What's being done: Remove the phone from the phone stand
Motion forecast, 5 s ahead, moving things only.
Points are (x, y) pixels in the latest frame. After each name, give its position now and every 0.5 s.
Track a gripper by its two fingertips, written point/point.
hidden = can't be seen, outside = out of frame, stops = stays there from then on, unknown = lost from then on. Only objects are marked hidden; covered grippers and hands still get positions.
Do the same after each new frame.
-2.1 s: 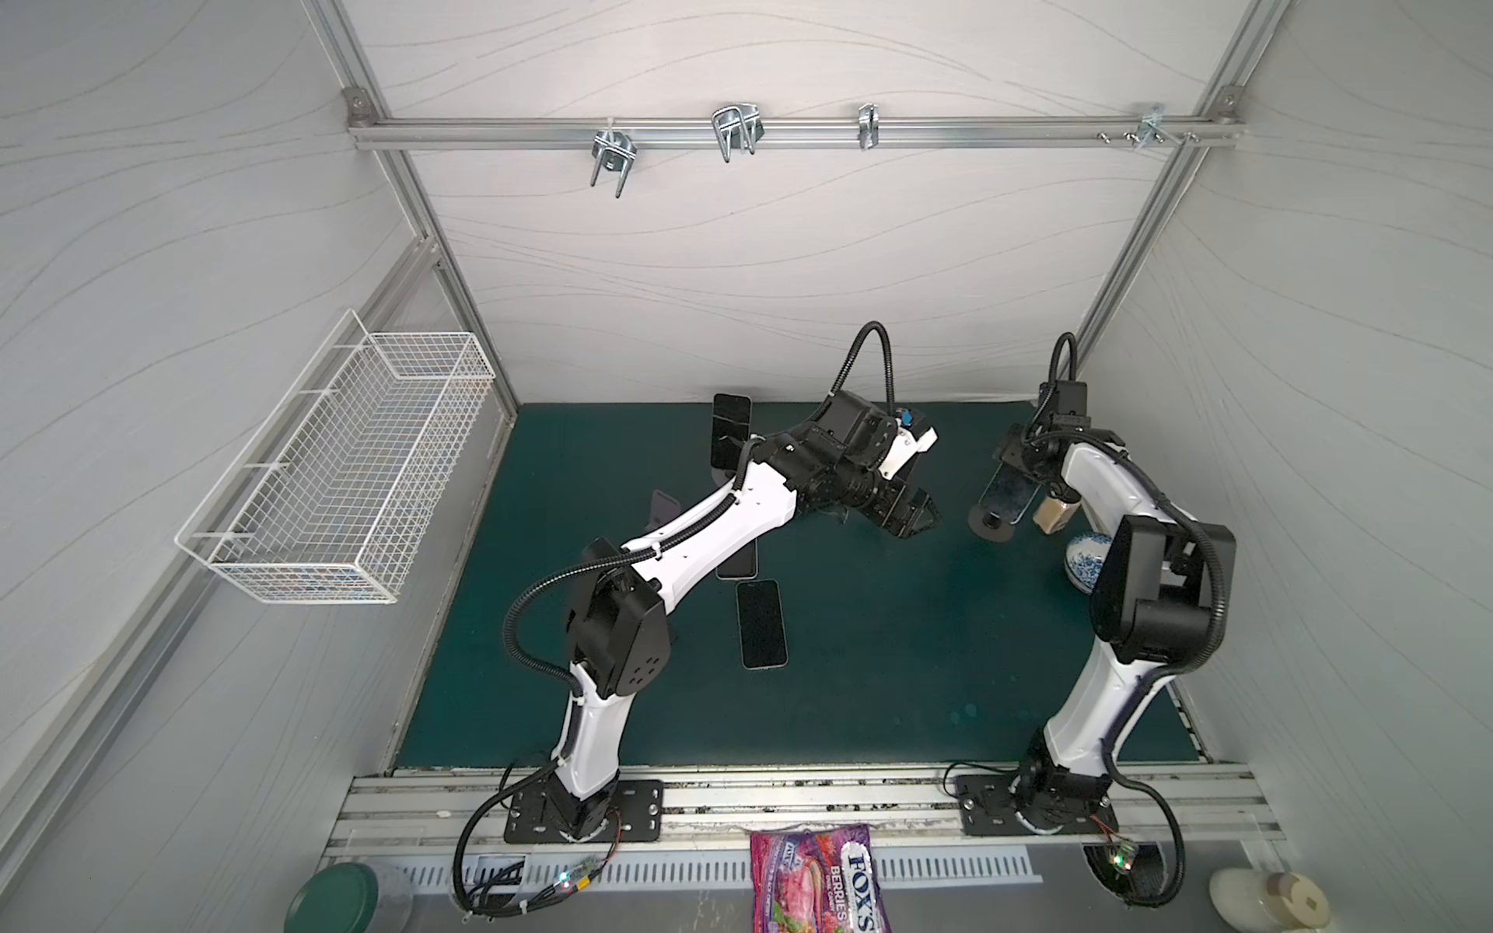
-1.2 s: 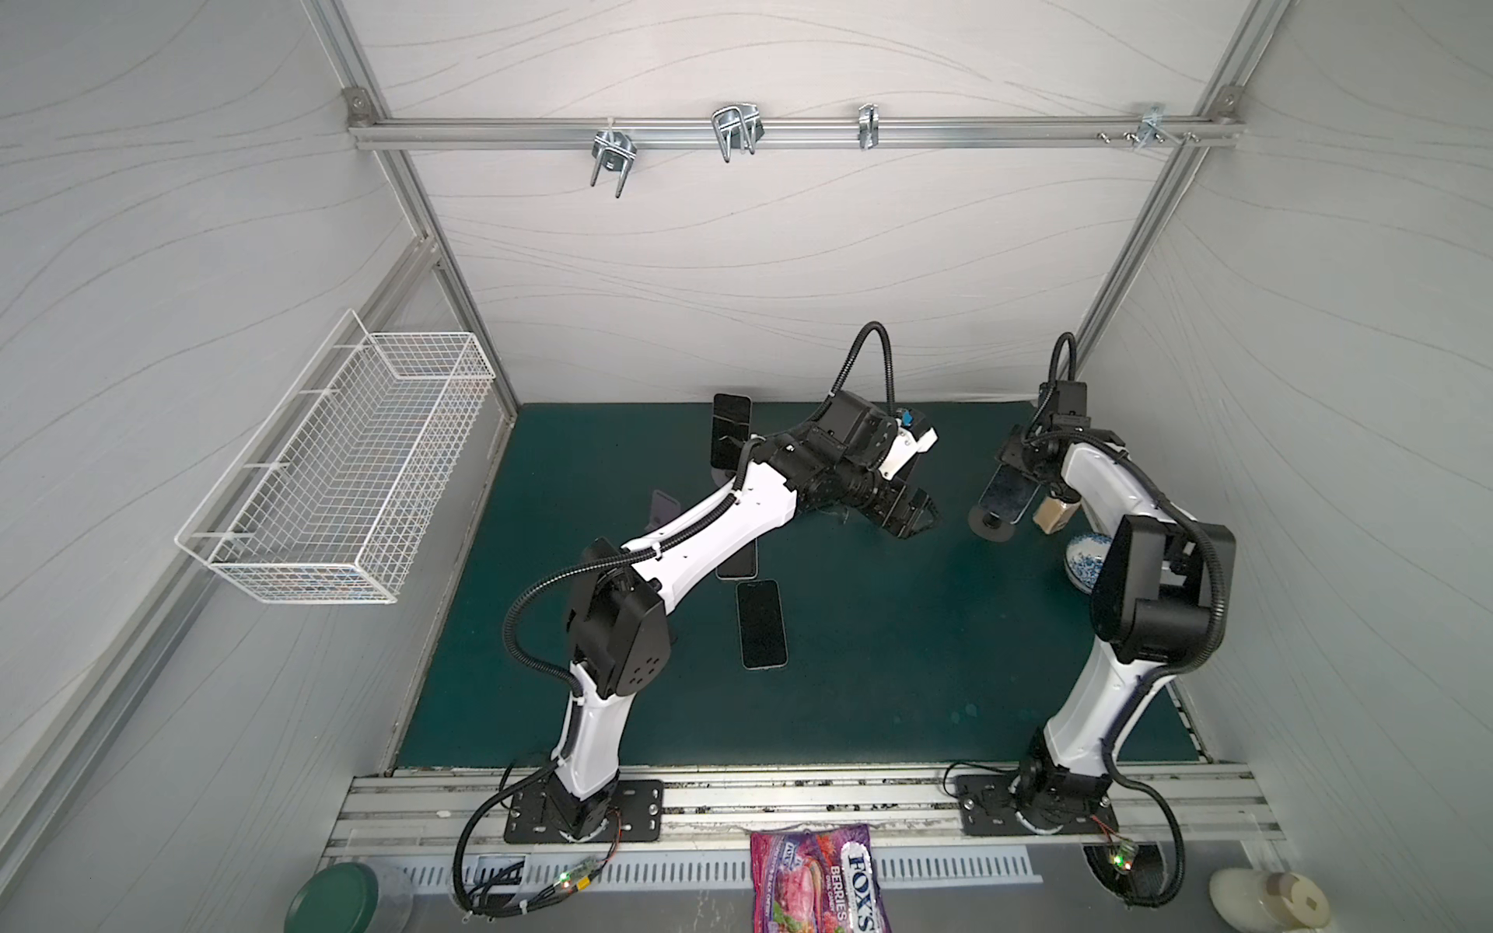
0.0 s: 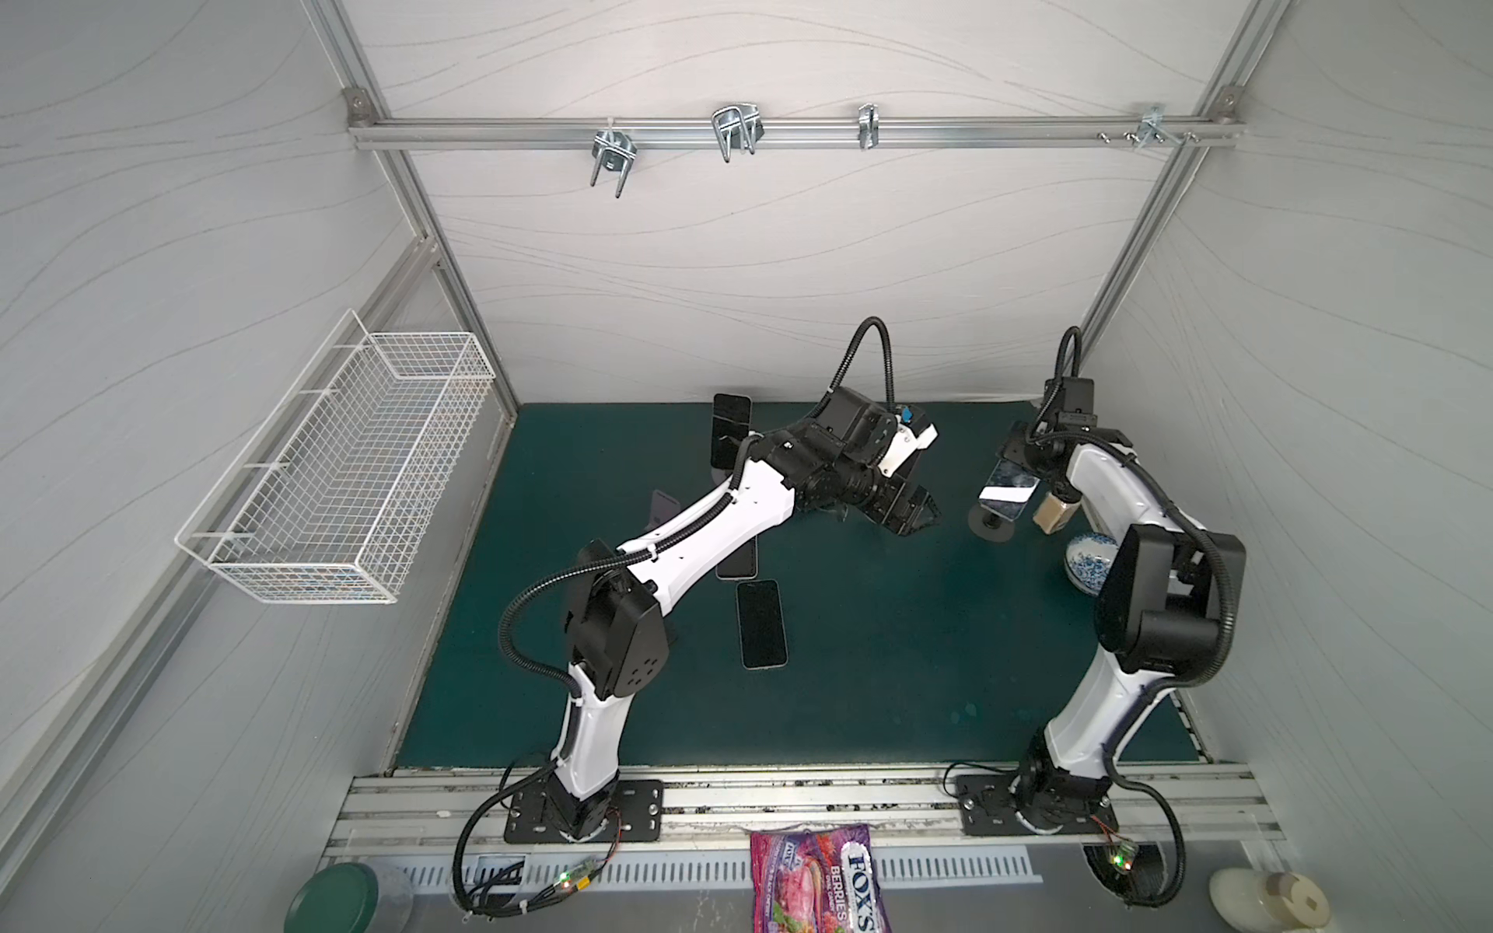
black smartphone: (1012, 480) (1019, 483) (1016, 510) (1001, 537) (960, 574) (926, 599) (901, 614) (878, 629) (855, 629) (832, 627) (820, 627)
left gripper: (910, 534)/(936, 513) (910, 534)/(936, 513) (888, 553)/(911, 532) (877, 559)/(902, 538) (860, 575)/(885, 552) (832, 603)/(857, 578) (801, 636)/(823, 609) (773, 652)/(791, 622) (750, 640)/(762, 606) (738, 626)/(747, 591) (737, 619)/(742, 584)
right gripper: (1003, 460)/(1040, 478) (1012, 457)/(1052, 476) (1007, 479)/(1047, 502) (988, 504)/(1031, 526) (943, 541)/(989, 557) (905, 566)/(952, 577) (877, 580)/(926, 587) (852, 595)/(902, 598) (828, 599)/(878, 601) (805, 597)/(855, 598) (792, 597)/(843, 597)

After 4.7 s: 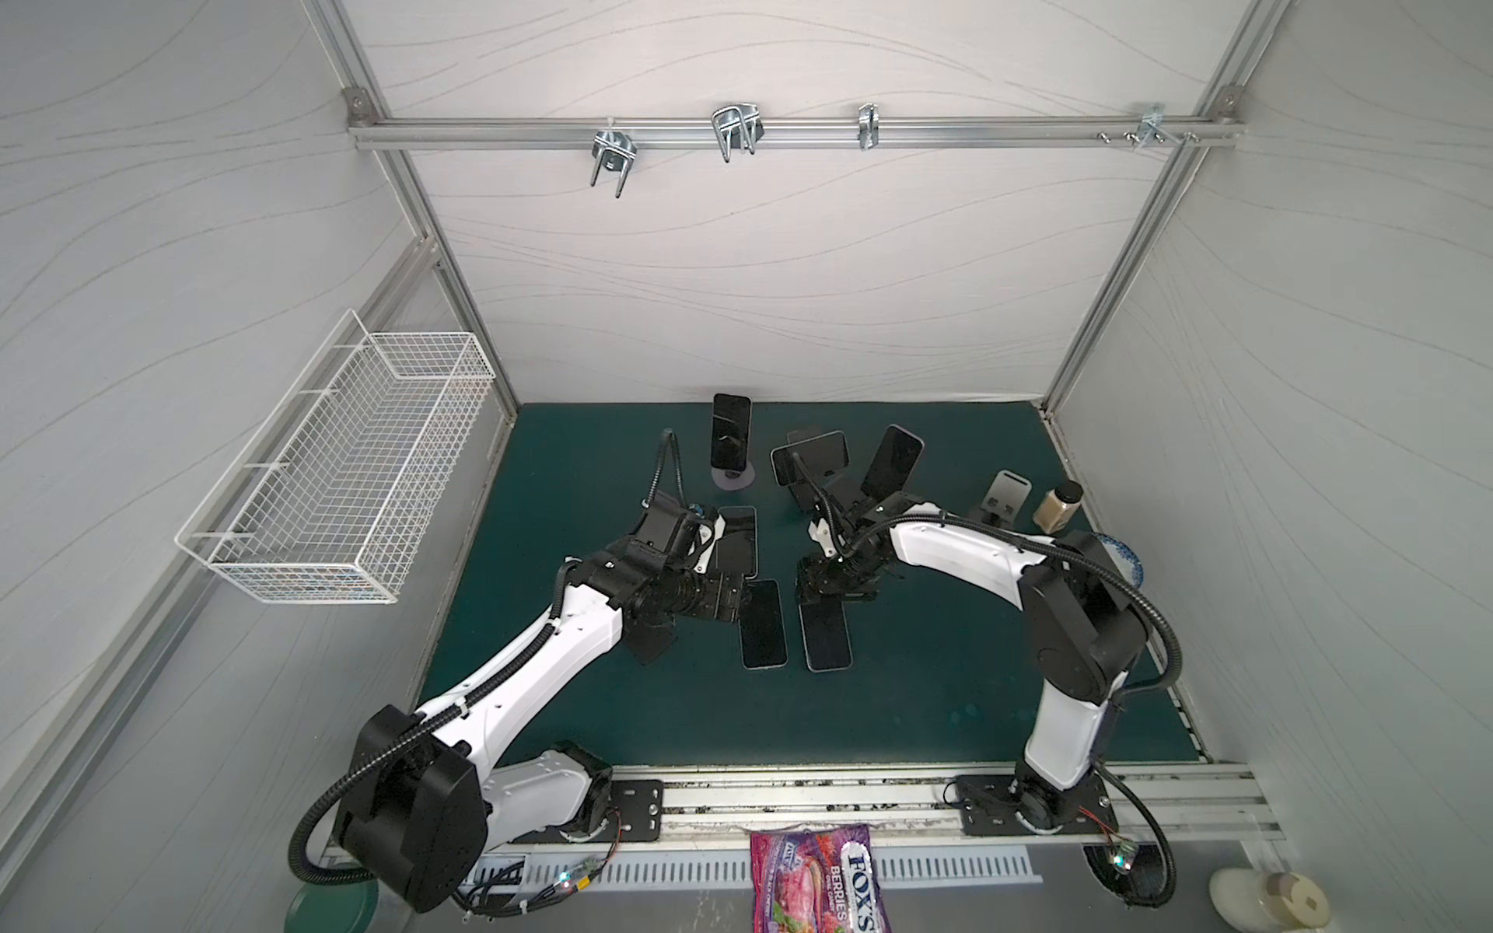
left gripper: (737, 620)/(744, 585) (737, 618)/(742, 583) (737, 618)/(742, 583) (737, 618)/(742, 583) (735, 616)/(742, 580) (732, 616)/(739, 578) (732, 616)/(739, 578) (732, 616)/(739, 578) (747, 588)/(753, 552) (765, 551)/(769, 519) (781, 525)/(789, 497)
right gripper: (795, 597)/(847, 597) (790, 597)/(841, 597) (787, 595)/(838, 595) (788, 594)/(839, 594) (786, 592)/(837, 592) (784, 590)/(835, 590) (783, 590)/(836, 590) (781, 590)/(837, 590) (814, 549)/(858, 557) (839, 515)/(875, 528) (855, 487)/(890, 501)

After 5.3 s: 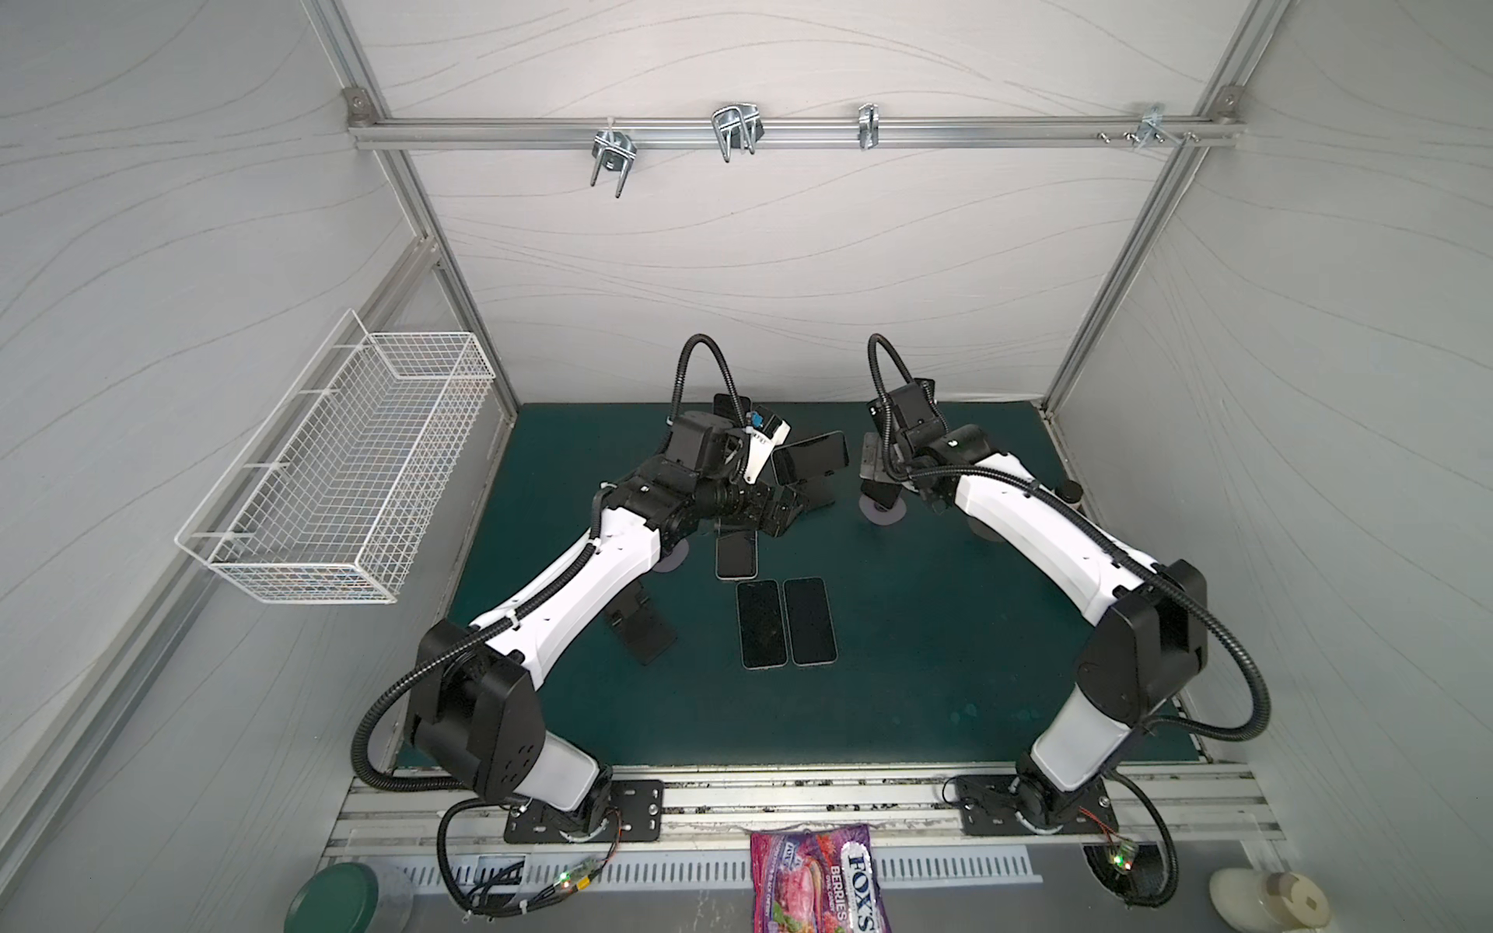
left gripper: (784, 532)/(800, 504) (786, 546)/(807, 518) (788, 561)/(814, 533) (789, 566)/(818, 538) stops

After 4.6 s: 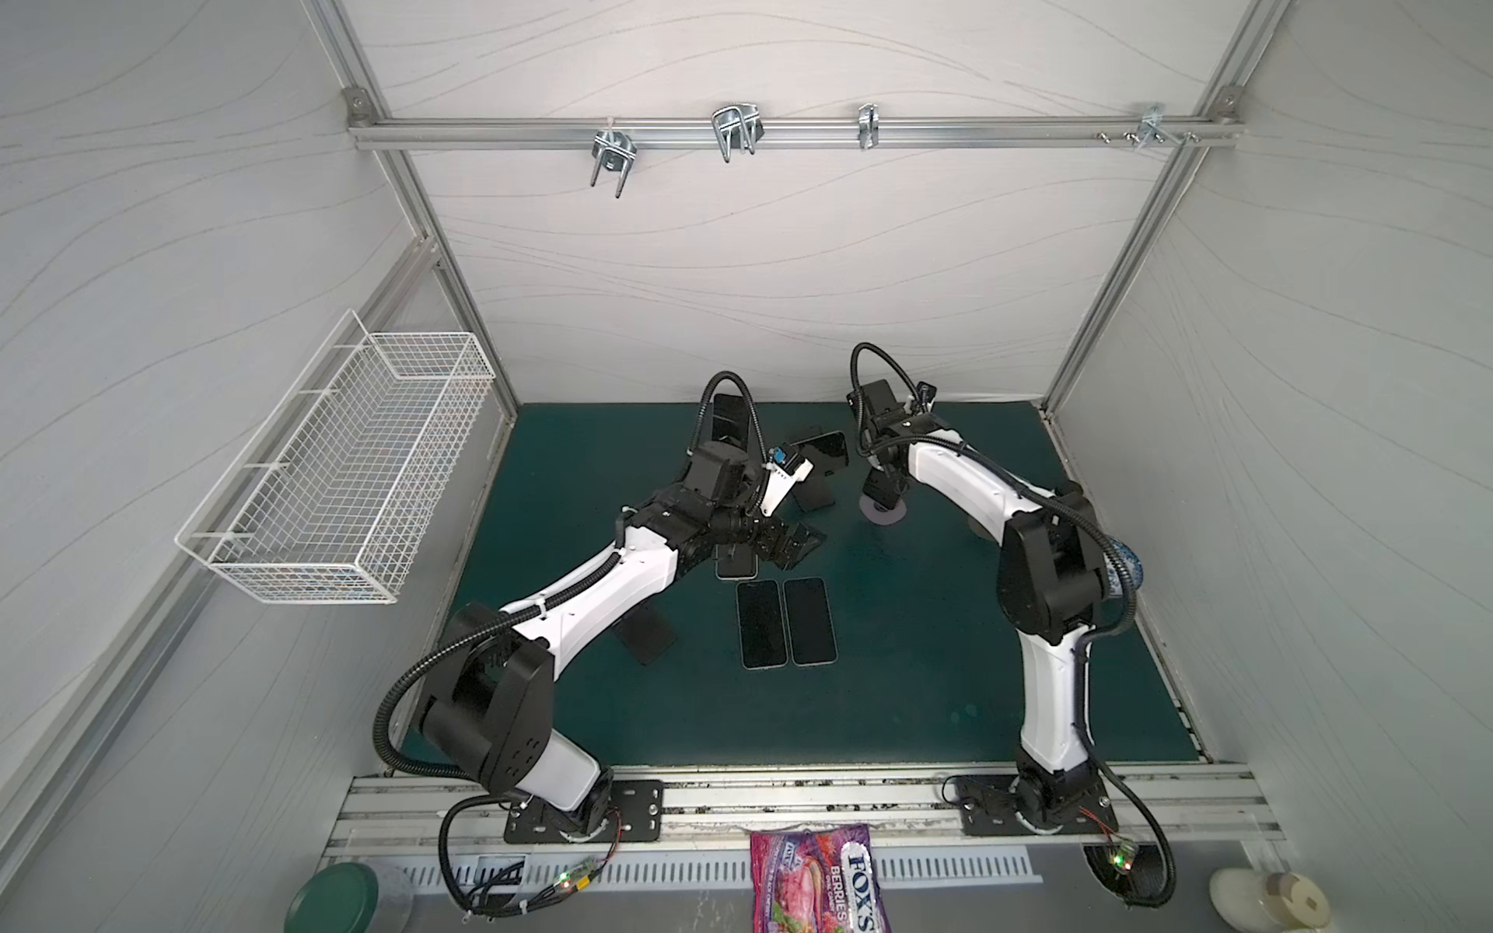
black smartphone: (891, 464) (891, 464) (891, 464) (893, 462) (897, 461) (901, 478) (908, 513) (906, 541) (907, 566) (904, 581) (902, 591)
left gripper: (793, 567)/(826, 539) (793, 568)/(826, 539) (793, 569)/(826, 539) (795, 571)/(828, 541) (801, 580)/(837, 552) (802, 592)/(841, 562) (802, 611)/(844, 579) (804, 646)/(846, 613) (809, 662)/(854, 632) (810, 669)/(856, 639) (810, 675)/(856, 644)
right gripper: (873, 455)/(912, 466) (874, 455)/(912, 466) (875, 455)/(912, 466) (877, 451)/(914, 463) (881, 447)/(919, 458) (885, 458)/(924, 469) (892, 486)/(933, 500) (890, 513)/(934, 525) (889, 536)/(935, 548) (884, 549)/(932, 561) (881, 558)/(930, 569)

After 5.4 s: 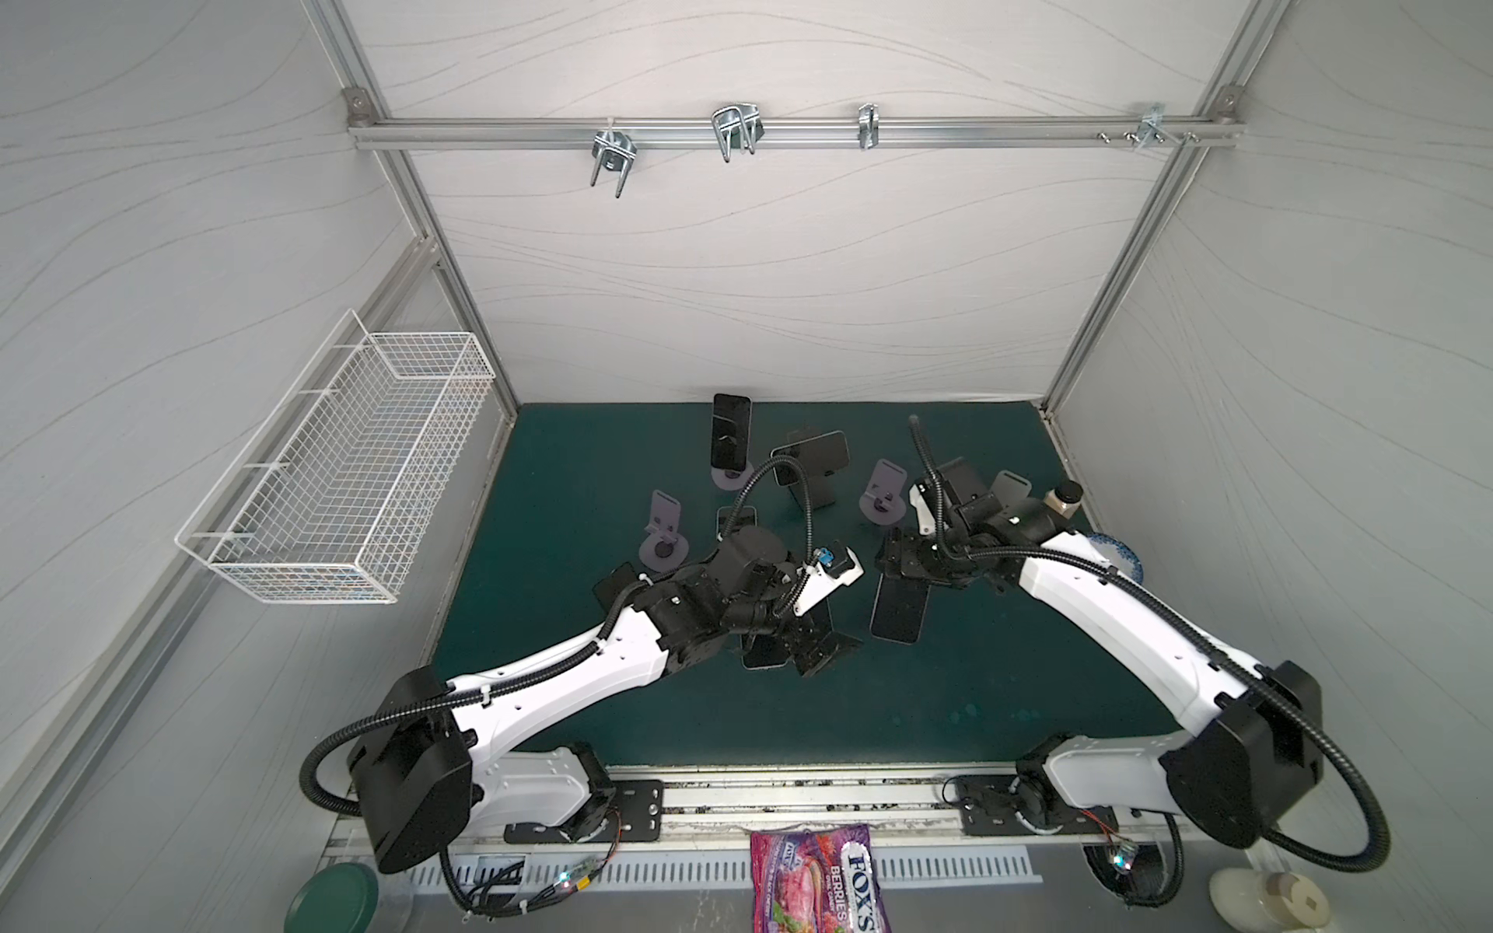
black smartphone: (900, 602) (900, 617) (899, 624) (894, 627) (891, 627) (886, 632) (880, 646) stops
left gripper: (810, 676)/(854, 646) (810, 676)/(852, 646) (810, 680)/(851, 652) (810, 683)/(851, 655) (810, 687)/(851, 661) (810, 692)/(851, 666) (808, 695)/(848, 671) stops
right gripper: (880, 569)/(928, 578) (878, 585)/(928, 592) (875, 590)/(927, 599) (871, 592)/(922, 599) (867, 594)/(917, 599) (862, 598)/(911, 603) (857, 611)/(906, 613) (852, 617)/(903, 620) stops

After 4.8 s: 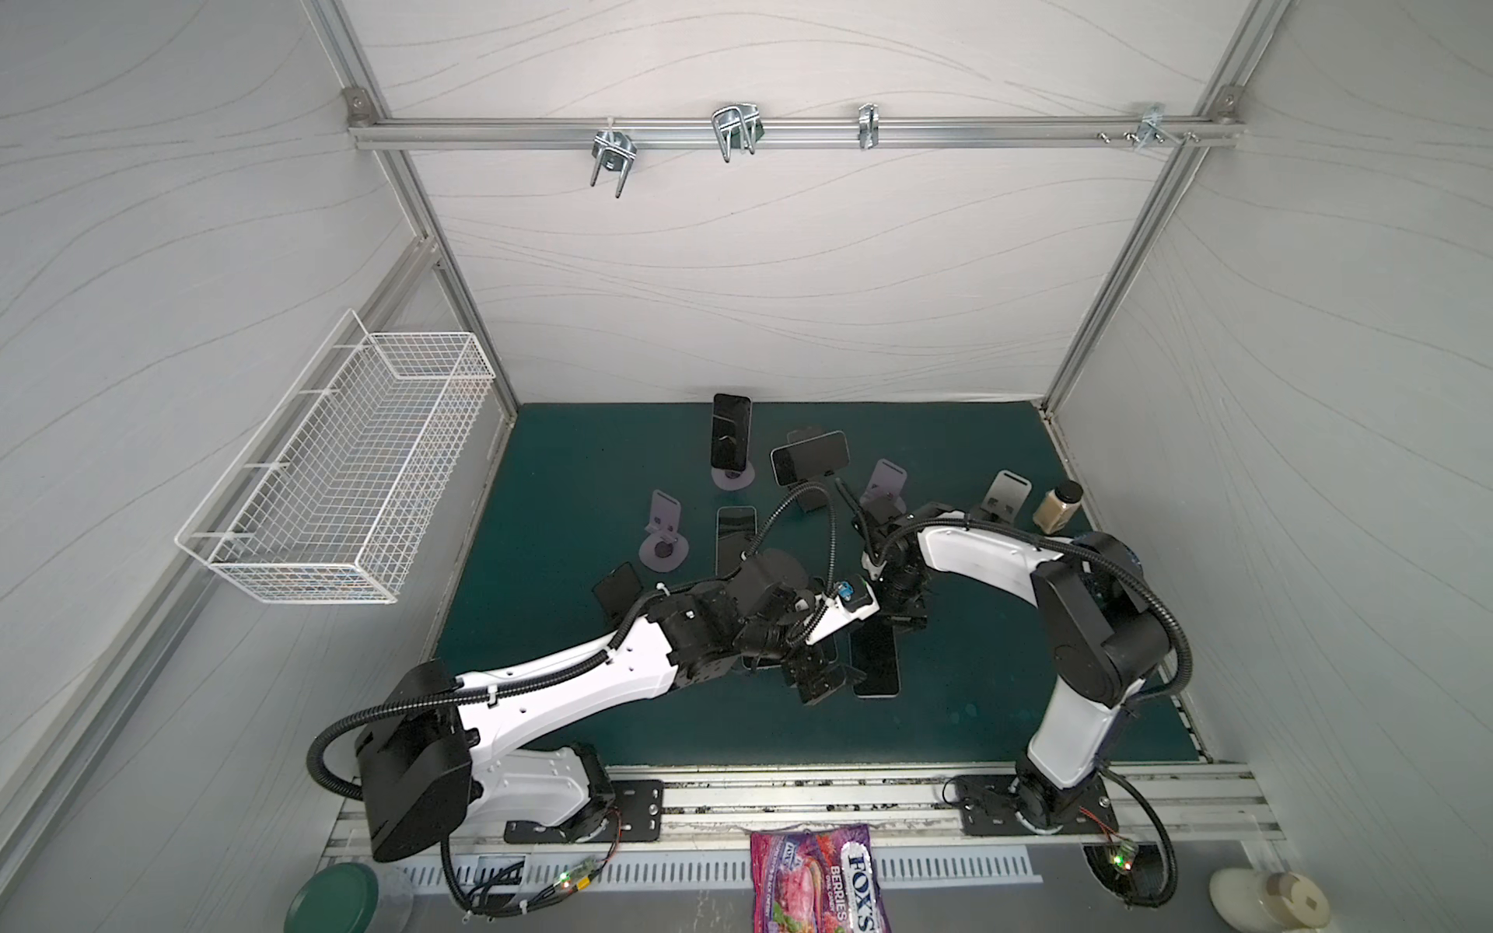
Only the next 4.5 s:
left gripper: (810, 704)/(849, 679) (810, 704)/(851, 679) (802, 695)/(842, 667) (792, 690)/(828, 661) (783, 687)/(813, 655) (772, 640)/(796, 602) (762, 566)/(780, 522) (762, 511)/(773, 473) (763, 489)/(771, 459) (737, 465)/(741, 435)
right gripper: (847, 618)/(900, 620) (844, 618)/(903, 620) (846, 599)/(901, 609) (844, 583)/(893, 595) (841, 568)/(883, 582) (838, 535)/(872, 556) (834, 486)/(859, 516) (829, 429)/(852, 459) (821, 411)/(844, 440) (806, 424)/(830, 449)

